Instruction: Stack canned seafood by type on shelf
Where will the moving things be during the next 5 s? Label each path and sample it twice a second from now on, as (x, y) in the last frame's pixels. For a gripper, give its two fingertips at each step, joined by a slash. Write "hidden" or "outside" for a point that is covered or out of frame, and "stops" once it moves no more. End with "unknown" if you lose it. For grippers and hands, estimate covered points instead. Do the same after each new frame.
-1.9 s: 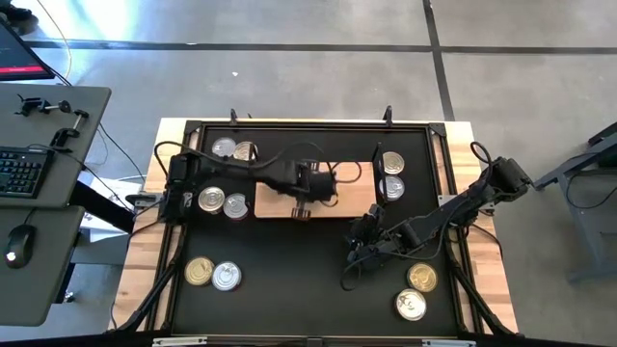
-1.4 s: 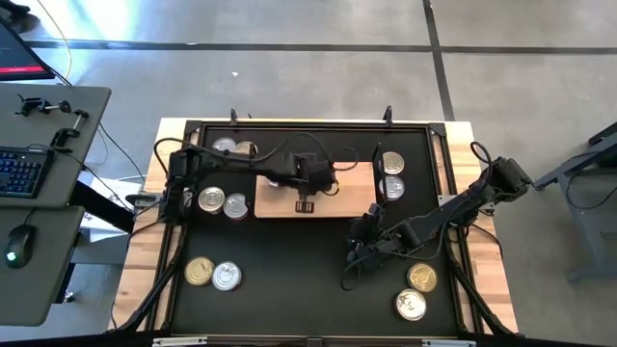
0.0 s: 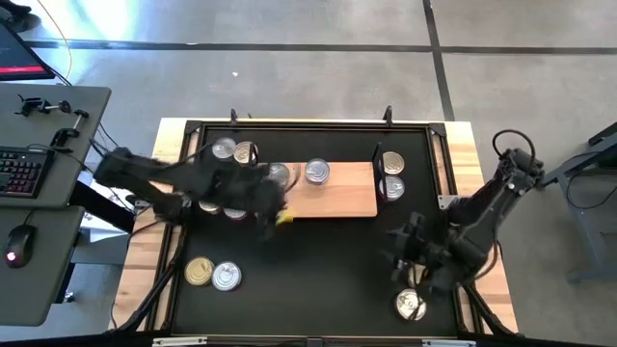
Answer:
wooden shelf with black handles: (315, 189) (315, 189) (315, 189) (315, 189) (315, 189) (315, 189) (315, 189) (316, 175) (318, 164) (321, 159) (322, 156)
small silver can: (277, 175) (277, 175) (277, 175) (277, 175) (277, 175) (277, 175) (277, 175) (278, 163) (281, 152) (285, 145) (285, 142)
small silver can: (317, 172) (317, 172) (317, 172) (317, 172) (317, 172) (317, 172) (317, 172) (318, 159) (320, 150) (322, 145) (323, 142)
left gripper: (275, 206)/(278, 189) (248, 232)/(255, 214) (221, 258)/(232, 240) (225, 255)/(237, 237) (231, 252)/(242, 233) (237, 243)/(247, 225) (249, 231)/(254, 214) (253, 212)/(257, 195) (258, 194)/(260, 179) (262, 180)/(263, 167) (264, 175)/(264, 162)
right gripper: (384, 256)/(389, 232) (390, 254)/(391, 231) (396, 253)/(392, 230) (388, 238)/(380, 222) (388, 234)/(382, 219) (391, 233)/(387, 219) (383, 220)/(379, 206) (380, 206)/(378, 193) (379, 194)/(378, 181) (381, 186)/(380, 172) (380, 181)/(379, 168)

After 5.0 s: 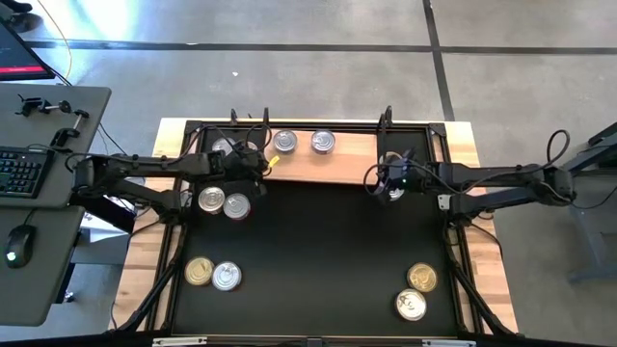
left gripper: (264, 175)/(264, 162) (264, 175)/(264, 162) (264, 175)/(264, 162) (262, 176)/(263, 163) (257, 178)/(258, 164) (249, 170)/(249, 155) (258, 151)/(256, 139) (263, 149)/(260, 139) (259, 151)/(255, 137) (254, 153)/(249, 133) (250, 176)/(250, 156)
right gripper: (380, 181)/(379, 168) (379, 176)/(379, 163) (379, 176)/(379, 163) (382, 178)/(382, 164) (392, 181)/(392, 166) (393, 175)/(393, 159) (382, 155)/(384, 142) (379, 152)/(381, 139) (381, 155)/(383, 140) (383, 158)/(385, 141) (394, 212)/(392, 194)

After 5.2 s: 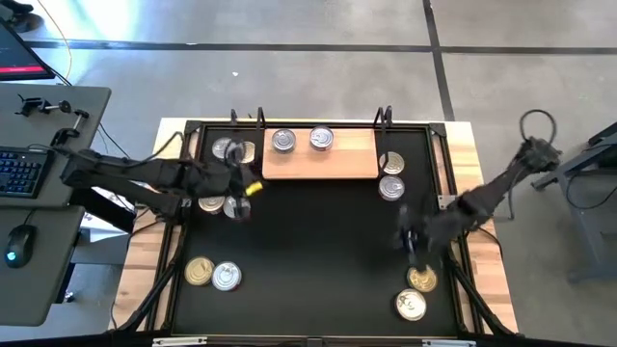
can with pale gold lid: (411, 305) (409, 305) (346, 255) (320, 232) (320, 231) (321, 231) (320, 223) (319, 219) (321, 209) (321, 206) (324, 201)
left gripper: (250, 190)/(252, 172) (271, 226)/(277, 207) (280, 234)/(287, 216) (294, 233)/(300, 215) (307, 232)/(311, 215) (307, 232)/(312, 216) (298, 235)/(304, 218) (299, 233)/(306, 216) (296, 235)/(303, 218) (290, 242)/(298, 226) (286, 245)/(295, 229)
right gripper: (400, 247)/(396, 229) (410, 308)/(397, 291) (352, 266)/(341, 244) (337, 242)/(334, 221) (329, 240)/(326, 220) (330, 240)/(327, 220) (336, 236)/(332, 216) (330, 234)/(326, 216) (337, 228)/(333, 209) (326, 223)/(323, 206) (330, 220)/(328, 203)

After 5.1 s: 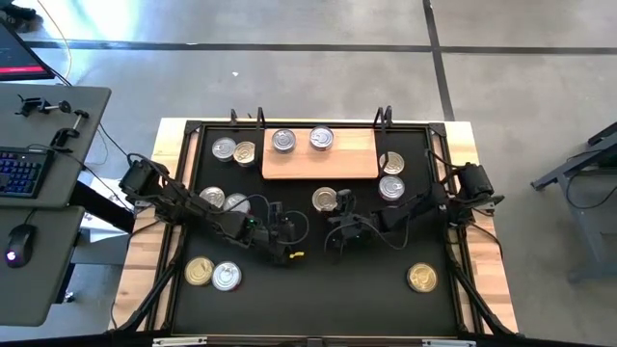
can with pale gold lid: (325, 200) (334, 206) (334, 209) (334, 212) (332, 204) (329, 193) (331, 192) (331, 192) (334, 191) (314, 197) (282, 206)
left gripper: (285, 246)/(294, 229) (275, 252)/(284, 235) stops
right gripper: (331, 220)/(329, 202) (338, 228)/(335, 211) (335, 227)/(333, 209) (332, 226)/(330, 208) (330, 222)/(329, 204) (328, 217)/(327, 200) (326, 204)/(326, 186) (329, 207)/(329, 187) (335, 208)/(336, 189) (338, 219)/(337, 201) (335, 234)/(332, 215)

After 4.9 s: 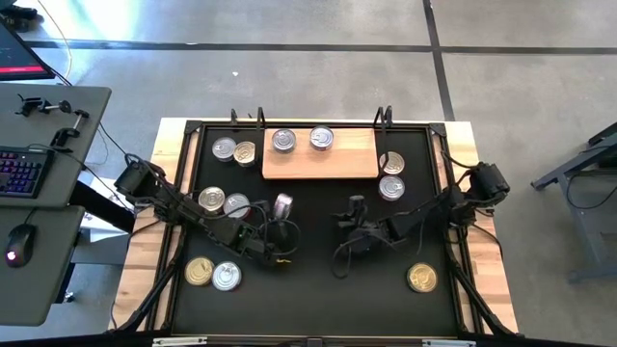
can with pale gold lid: (282, 206) (279, 204) (281, 200) (289, 199) (293, 193) (296, 190) (296, 191) (300, 191) (302, 195) (302, 206) (311, 220)
left gripper: (274, 253)/(283, 236) (258, 244)/(268, 227) (269, 224)/(274, 204) (279, 212)/(278, 193) (282, 208)/(282, 190) (288, 203)/(285, 185) (286, 203)/(284, 185) (292, 205)/(290, 188) (287, 218)/(291, 201) (291, 216)/(291, 198) (289, 226)/(291, 208)
right gripper: (336, 234)/(333, 216) (326, 229)/(325, 208) (318, 211)/(319, 190) (314, 214)/(315, 195) (307, 217)/(309, 197) (299, 209)/(303, 192) (303, 212)/(305, 195) (306, 213)/(309, 196) (310, 218)/(313, 200) (310, 223)/(311, 204) (315, 230)/(315, 208)

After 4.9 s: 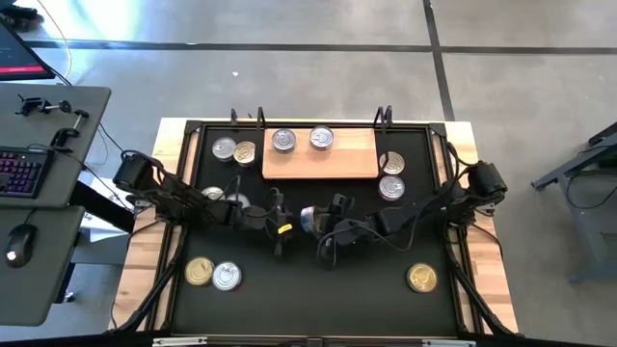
can with pale gold lid: (310, 220) (312, 221) (318, 221) (324, 222) (323, 219) (316, 214) (315, 210) (323, 198) (334, 179) (346, 161) (349, 159)
left gripper: (288, 226)/(291, 208) (289, 227)/(292, 209) (296, 225)/(297, 209) (302, 224)/(303, 208) (299, 226)/(302, 209) (298, 227)/(302, 210) (302, 225)/(304, 208) (296, 228)/(300, 211) (286, 234)/(292, 217) (275, 241)/(283, 223) (273, 242)/(281, 225)
right gripper: (312, 230)/(312, 209) (324, 228)/(323, 205) (332, 234)/(330, 212) (340, 240)/(337, 219) (332, 236)/(331, 215) (328, 234)/(326, 214) (324, 226)/(324, 208) (324, 209)/(328, 191) (331, 190)/(336, 173) (338, 171)/(344, 155) (343, 168)/(348, 151)

